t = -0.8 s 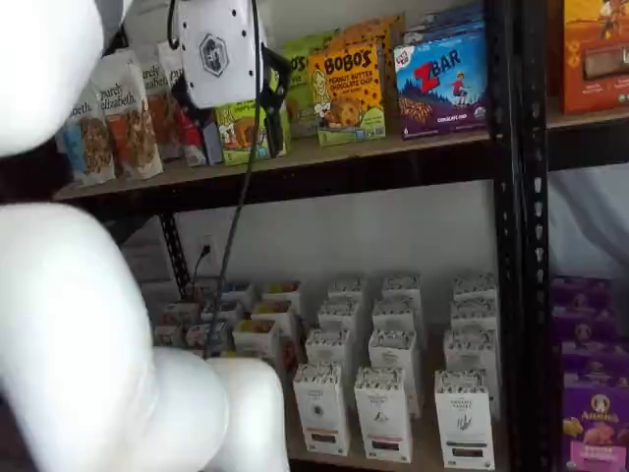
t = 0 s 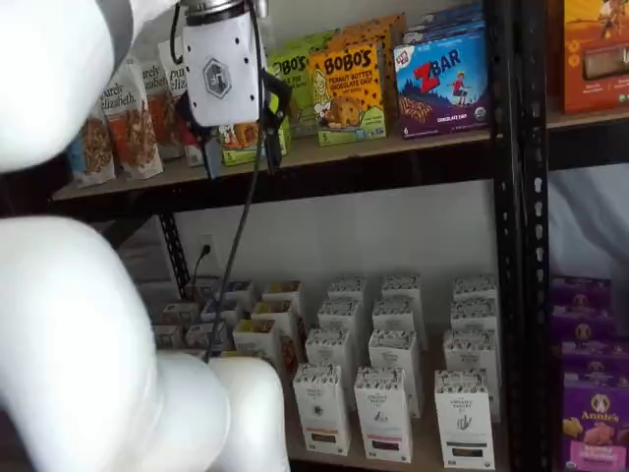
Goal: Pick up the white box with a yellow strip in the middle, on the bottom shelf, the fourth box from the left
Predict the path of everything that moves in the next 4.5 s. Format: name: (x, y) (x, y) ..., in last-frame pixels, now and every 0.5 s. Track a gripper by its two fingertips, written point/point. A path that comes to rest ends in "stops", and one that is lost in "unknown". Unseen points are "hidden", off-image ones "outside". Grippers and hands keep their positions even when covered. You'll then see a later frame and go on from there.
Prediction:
gripper: (216, 165)/(272, 162) (234, 201)/(285, 195) (245, 226)/(292, 221) (243, 253)/(287, 251) (245, 270)/(287, 269) (258, 288)/(298, 287) (265, 322)/(303, 322) (268, 344)/(305, 345) (268, 354)/(305, 355) (272, 363)/(307, 365)

